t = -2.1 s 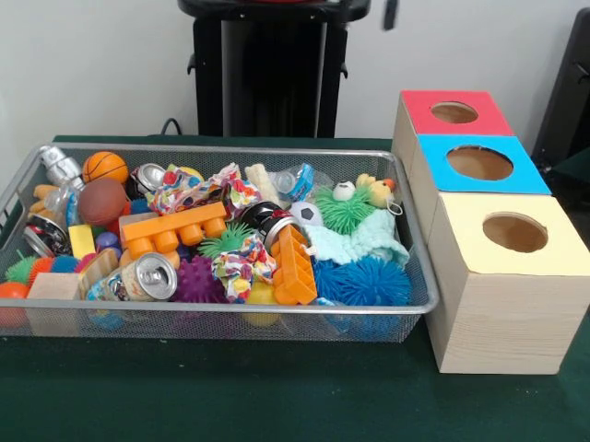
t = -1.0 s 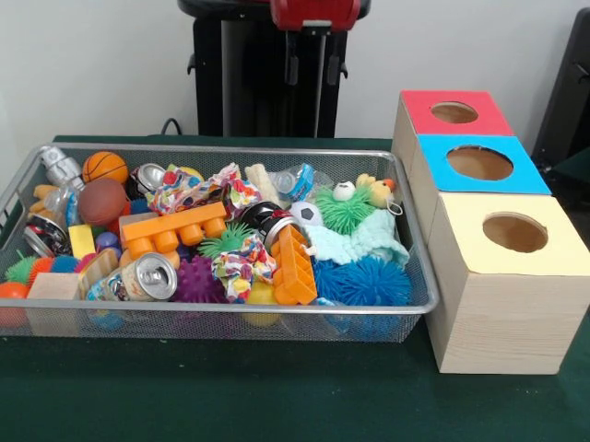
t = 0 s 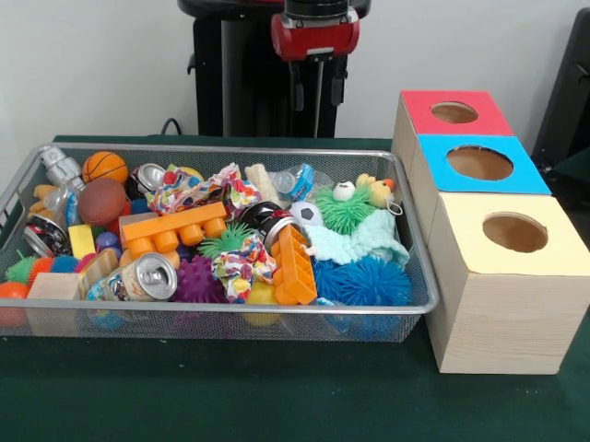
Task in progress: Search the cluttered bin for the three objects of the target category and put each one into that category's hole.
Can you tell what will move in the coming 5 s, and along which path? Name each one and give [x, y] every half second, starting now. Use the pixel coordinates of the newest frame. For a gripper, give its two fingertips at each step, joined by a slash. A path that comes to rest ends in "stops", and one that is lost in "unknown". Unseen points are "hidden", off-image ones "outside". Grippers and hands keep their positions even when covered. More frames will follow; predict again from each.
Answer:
robot gripper: [298, 110]/[336, 105] [314, 118]/[350, 111] [329, 129]/[364, 121] [342, 146]/[376, 137] [333, 160]/[370, 151] [325, 168]/[362, 159] [335, 173]/[370, 162] [342, 177]/[376, 164] [348, 183]/[381, 170] [350, 187]/[382, 176] [349, 190]/[380, 179]

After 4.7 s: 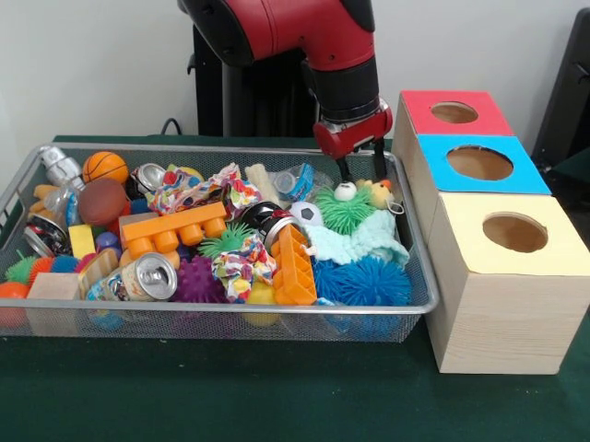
yellow plush duck: [374, 193] [374, 193] [376, 191] [381, 187] [393, 171] [405, 142] [411, 110] [436, 93] [460, 90] [457, 94] [450, 98]
robot gripper: [349, 189]/[382, 178] [348, 191]/[379, 179] [356, 189]/[374, 182] [365, 186]/[375, 180] [376, 171]/[387, 165] [384, 145]/[396, 139] [387, 115]/[398, 109] [411, 100]/[421, 93] [436, 96]/[445, 90] [435, 101]/[443, 95] [430, 105]/[439, 99]

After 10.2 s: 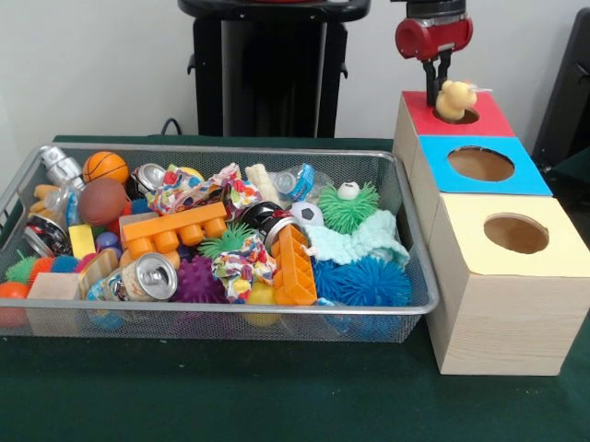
yellow plush duck: [455, 99] [456, 102] [457, 109] [457, 109] [457, 109] [465, 112] [482, 117] [492, 123] [497, 129] stops
robot gripper: [431, 106]/[441, 101] [427, 107]/[442, 101] [414, 109]/[444, 98] [413, 110]/[444, 98] [413, 110]/[446, 98] [423, 114]/[459, 100] [447, 117]/[484, 105] [464, 118]/[500, 110] [480, 125]/[506, 119] [491, 130]/[504, 127] [485, 127]/[498, 124]

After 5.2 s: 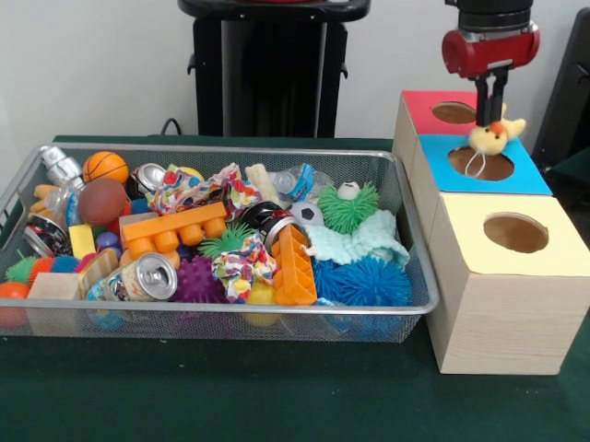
yellow plush duck: [496, 132] [481, 119] stops
robot gripper: [483, 126]/[495, 123] [450, 112]/[461, 109] [436, 117]/[446, 114] [427, 110]/[437, 107] [395, 76]/[406, 73] [395, 67]/[407, 64] [418, 86]/[431, 83] [443, 106]/[456, 103] [460, 100]/[473, 97] [477, 94]/[490, 91] [497, 98]/[511, 95]

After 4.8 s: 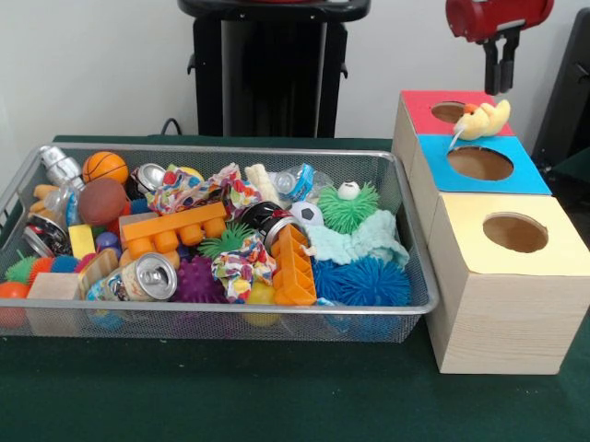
yellow plush duck: [483, 121] [483, 121] [483, 121] [483, 121] [483, 121] [481, 119] [476, 116] [473, 116] stops
robot gripper: [491, 94]/[505, 91] [505, 105]/[518, 102] [509, 116]/[522, 113] [502, 128]/[516, 124] [477, 137]/[491, 134] [454, 141]/[467, 139] [441, 140]/[453, 138] [414, 108]/[426, 106] [397, 78]/[409, 75] [405, 75]/[418, 71] [426, 87]/[440, 84]

